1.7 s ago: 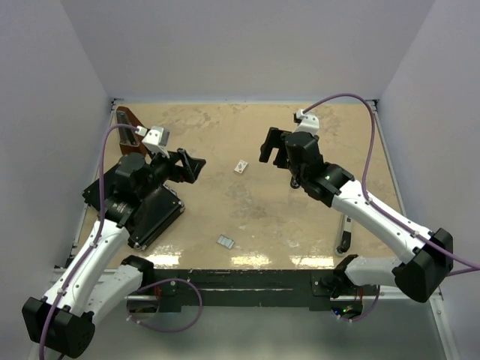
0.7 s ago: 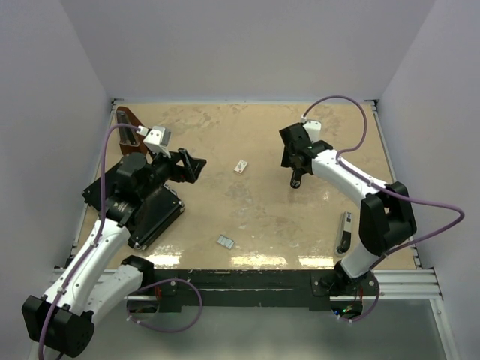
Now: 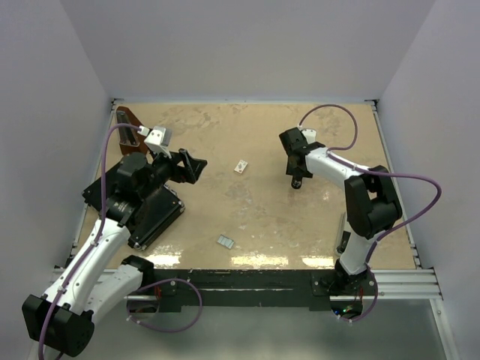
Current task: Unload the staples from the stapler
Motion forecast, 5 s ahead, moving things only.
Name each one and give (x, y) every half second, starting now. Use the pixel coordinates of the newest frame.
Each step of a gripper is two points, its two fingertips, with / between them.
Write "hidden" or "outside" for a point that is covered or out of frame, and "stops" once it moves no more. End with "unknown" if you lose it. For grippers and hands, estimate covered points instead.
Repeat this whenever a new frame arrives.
black stapler: (299, 171) (299, 171) (290, 169) (273, 164) (260, 161) (251, 158) (251, 160) (251, 161) (251, 163) stops
robot's left gripper: (185, 155)/(206, 161) (185, 155)/(206, 161) (186, 156)/(206, 162) (196, 162)/(214, 165) (224, 173)/(235, 170) (243, 170)/(252, 169) (248, 173)/(255, 172) (251, 176)/(257, 172) (255, 175)/(256, 174) stops
robot's right gripper: (296, 173)/(306, 174) (297, 173)/(305, 173) (293, 169)/(300, 169) (276, 160)/(282, 160) (263, 159)/(269, 158) (259, 158)/(265, 157) (257, 163)/(263, 162) (257, 164)/(263, 164) (256, 166)/(264, 166) (255, 167)/(269, 163) (255, 173)/(261, 173)

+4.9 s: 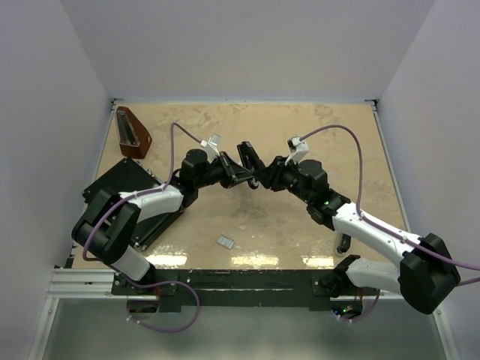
robot's left gripper: (254, 175)/(254, 175) (252, 180)/(252, 179) (247, 193)/(247, 193) (254, 212)/(254, 212) (253, 210)/(254, 210) (252, 196)/(253, 196) (242, 196)/(243, 196) (237, 190)/(238, 191) (230, 186)/(230, 186) (232, 193)/(232, 193) (250, 198)/(250, 198)
robot's right gripper: (255, 173)/(260, 172) (263, 165)/(269, 165) (262, 151)/(271, 150) (254, 140)/(269, 141) (248, 138)/(269, 139) (254, 141)/(273, 141) (248, 148)/(261, 149) (238, 155)/(245, 156) (238, 153)/(243, 154) (236, 152)/(249, 153) (241, 145)/(254, 144)

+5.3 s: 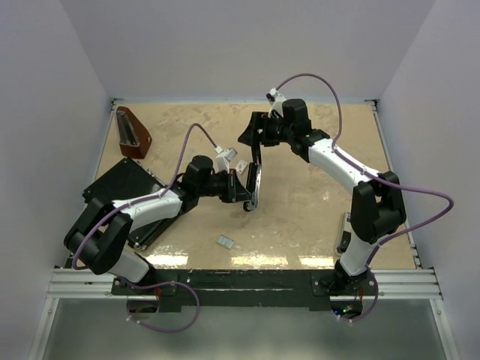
black stapler: (254, 165) (249, 161) (248, 156) (248, 153) (256, 147) (297, 133) (311, 141) stops
robot's left gripper: (253, 197)/(253, 197) (252, 190)/(253, 190) (252, 186)/(252, 186) (251, 184)/(251, 184) (242, 178)/(253, 179) (208, 158)/(232, 166) (184, 165)/(210, 172) (179, 164)/(206, 170) stops
robot's right gripper: (239, 140)/(254, 139) (249, 138)/(263, 136) (247, 155)/(258, 153) (245, 158)/(248, 157) (251, 149)/(254, 148) (300, 134)/(304, 135) (310, 140)/(313, 141) (307, 138)/(317, 141) (315, 153)/(329, 160) (334, 194)/(352, 204) (339, 211)/(357, 217)

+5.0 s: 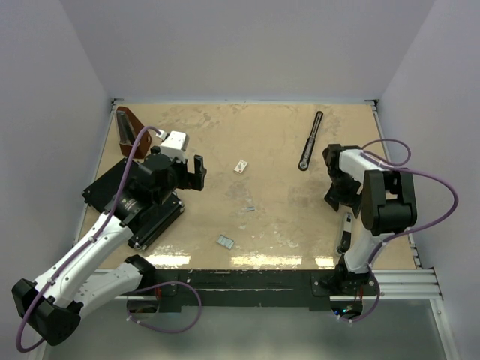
silver and black stapler: (344, 233) (342, 233) (336, 231) (323, 228) (310, 224) (277, 201) (276, 200) (276, 200) (278, 199) (266, 182) (248, 170)
robot's left gripper: (178, 163)/(205, 170) (177, 163)/(204, 169) (176, 163)/(204, 168) (178, 164)/(206, 170) (176, 165)/(203, 171) (176, 165)/(203, 171) (177, 166)/(204, 172) (177, 165)/(203, 171) (178, 166)/(204, 171) (196, 172)/(216, 174) (220, 175)/(235, 176)
robot's right gripper: (339, 210)/(357, 217) (330, 211)/(346, 217) (324, 210)/(339, 216) (326, 216)/(334, 218) (309, 210)/(315, 211) (266, 184)/(276, 184) (271, 188)/(284, 186) (272, 200)/(283, 199) (275, 201)/(281, 200) (265, 183)/(271, 183) (249, 171)/(254, 171)

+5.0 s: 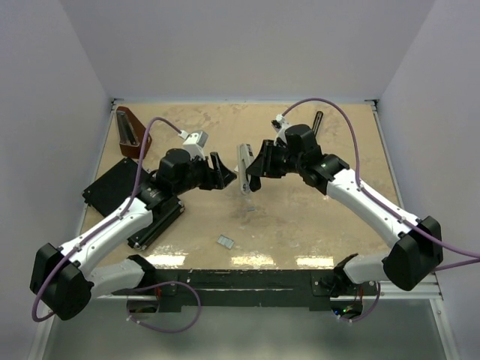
silver and black stapler: (247, 169) (245, 172) (244, 174) (243, 176) (242, 176) (241, 175) (240, 171) (236, 171) (250, 174) (253, 176) (250, 173)
robot's left gripper: (221, 174)/(236, 175) (235, 180)/(243, 180) (239, 183)/(243, 184) (240, 185)/(241, 185) (240, 185)/(240, 185) (238, 185)/(238, 185) (233, 183)/(233, 183) (230, 186)/(231, 186) (242, 201)/(242, 202) (243, 204)/(244, 204) (239, 200)/(240, 200)
robot's right gripper: (248, 171)/(253, 171) (245, 174)/(250, 174) (243, 177)/(248, 177) (238, 181)/(248, 180) (241, 191)/(250, 190) (247, 193)/(251, 193) (258, 177)/(263, 176) (257, 161)/(262, 161) (253, 134)/(259, 134) (245, 144)/(258, 145) (248, 151)/(260, 152)

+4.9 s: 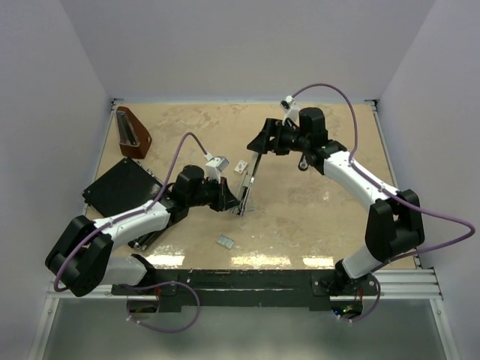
silver and black stapler: (251, 174) (249, 170) (245, 171) (240, 176) (239, 167) (250, 161) (247, 157) (243, 153) (241, 153) (240, 157) (257, 144)
robot's left gripper: (240, 202)/(240, 202) (239, 196)/(240, 197) (233, 194)/(234, 194) (219, 188)/(220, 189) (225, 191)/(226, 192) (240, 185)/(240, 185) (237, 186)/(238, 186) (239, 181)/(239, 181) (239, 180)/(240, 180) (236, 181)/(240, 181) (225, 176)/(241, 180)
robot's right gripper: (248, 147)/(262, 148) (243, 155)/(249, 156) (239, 160)/(245, 161) (230, 162)/(237, 162) (228, 154)/(237, 155) (235, 143)/(251, 144) (246, 151)/(264, 151) (238, 154)/(252, 154) (237, 154)/(246, 154) (238, 156)/(241, 156) (254, 145)/(257, 145)

